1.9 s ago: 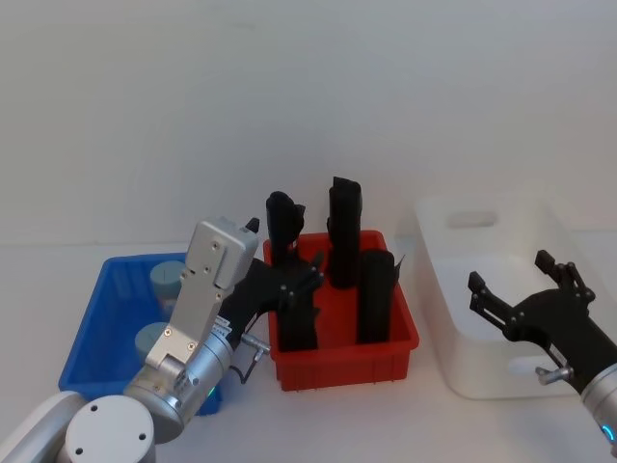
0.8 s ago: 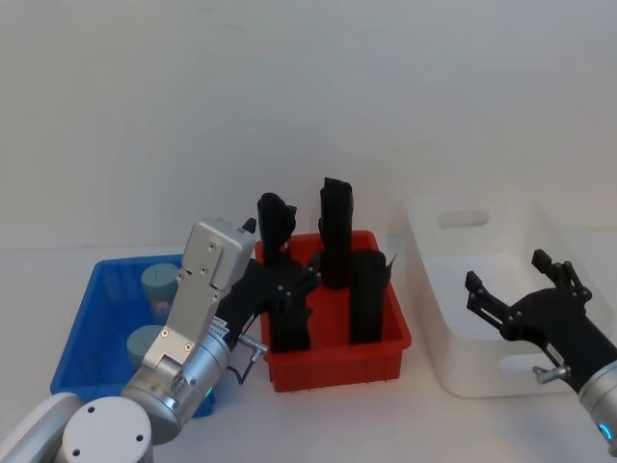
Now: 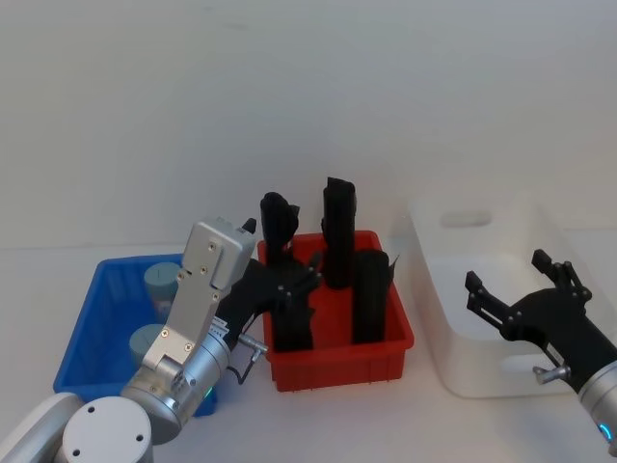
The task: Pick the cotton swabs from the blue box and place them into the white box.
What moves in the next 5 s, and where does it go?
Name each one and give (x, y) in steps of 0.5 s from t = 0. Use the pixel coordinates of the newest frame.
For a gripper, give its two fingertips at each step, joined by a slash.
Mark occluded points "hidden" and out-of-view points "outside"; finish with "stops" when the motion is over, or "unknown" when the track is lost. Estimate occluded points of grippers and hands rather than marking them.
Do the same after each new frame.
robot's right gripper: (472, 279)/(536, 258) (472, 279)/(536, 258) (466, 277)/(529, 255) (433, 281)/(488, 255) (411, 288)/(462, 259) (375, 284)/(425, 254) (354, 284)/(403, 254) (346, 287)/(395, 260) (337, 287)/(382, 264) (344, 282)/(368, 270) (344, 276)/(365, 265)

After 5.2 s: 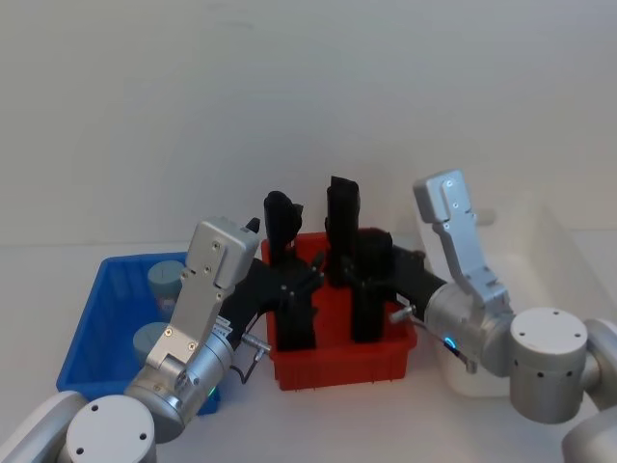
black roll of garbage bags: (370, 286) (393, 222) (447, 180) (480, 172) (483, 196) (500, 239) (506, 311) (512, 336) stops
robot's left gripper: (253, 228)/(314, 259) (253, 228)/(314, 259) (253, 228)/(314, 259) (253, 228)/(314, 259) (253, 228)/(314, 259) (253, 228)/(314, 259) (252, 228)/(313, 259) (219, 236)/(281, 267) (135, 281)/(201, 306) (89, 333)/(155, 354) (108, 312)/(173, 335)
robot's right gripper: (345, 259)/(366, 248) (367, 194)/(390, 184) (440, 129)/(467, 120) (465, 144)/(493, 136) (467, 168)/(494, 160) (484, 176)/(516, 168) (476, 184)/(537, 168) stops

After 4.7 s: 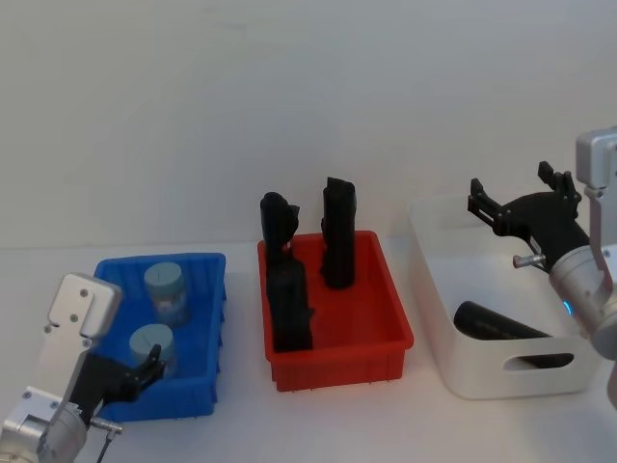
cotton swab jar with light blue lid: (154, 352) (154, 352) (154, 352) (154, 352) (154, 352) (154, 352) (154, 351) (153, 350) (153, 338) (159, 284) (166, 229)
robot's left gripper: (88, 334)/(154, 355) (131, 296)/(194, 320) (152, 287)/(213, 310) (132, 301)/(193, 319) (124, 314)/(185, 329) (120, 328)/(180, 341) (122, 338)/(180, 350) (131, 341)/(171, 350) (133, 332)/(174, 341) (133, 281)/(177, 293) (138, 209)/(186, 224)
robot's right gripper: (477, 186)/(541, 169) (477, 185)/(541, 169) (477, 185)/(541, 169) (477, 186)/(541, 169) (477, 186)/(541, 169) (477, 186)/(541, 169) (477, 186)/(541, 169) (477, 186)/(541, 169) (477, 186)/(541, 169) (477, 186)/(541, 170) (453, 180)/(515, 159)

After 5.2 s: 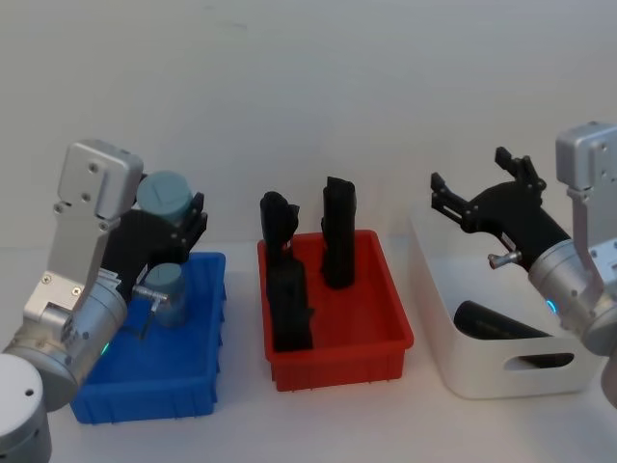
cotton swab jar with light blue lid: (169, 207) (195, 186) (237, 183) (267, 181) (279, 182) (284, 186) (295, 191) (303, 194) stops
robot's left gripper: (147, 186)/(195, 204) (175, 163)/(224, 182) (215, 157)/(263, 180) (248, 154)/(294, 178) (260, 155)/(305, 181) (269, 159)/(314, 185) (280, 165)/(325, 191) (287, 167)/(331, 193) (286, 169)/(330, 195) stops
robot's right gripper: (436, 179)/(497, 155) (400, 189)/(457, 156) (376, 212)/(431, 174) (332, 235)/(382, 190) (317, 238)/(367, 191) (307, 239)/(356, 191) (299, 232)/(349, 184) (289, 238)/(338, 188) (285, 234)/(334, 184) (288, 222)/(328, 182) (290, 217)/(324, 183)

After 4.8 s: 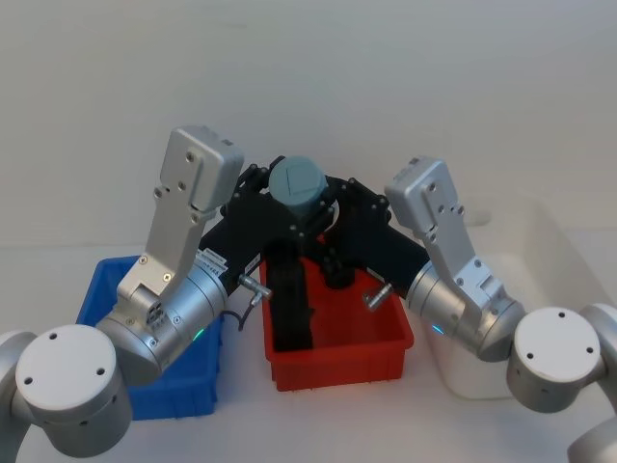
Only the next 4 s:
cotton swab jar with light blue lid: (301, 196) (308, 193) (342, 196) (382, 197) (433, 208) (465, 270) (492, 344) stops
robot's right gripper: (290, 217)/(324, 184) (291, 215)/(325, 181) (302, 212)/(338, 180) (354, 200)/(391, 172) (423, 191)/(465, 171) (499, 191)/(551, 176) (573, 199)/outside (593, 188)/outside (588, 143)/outside

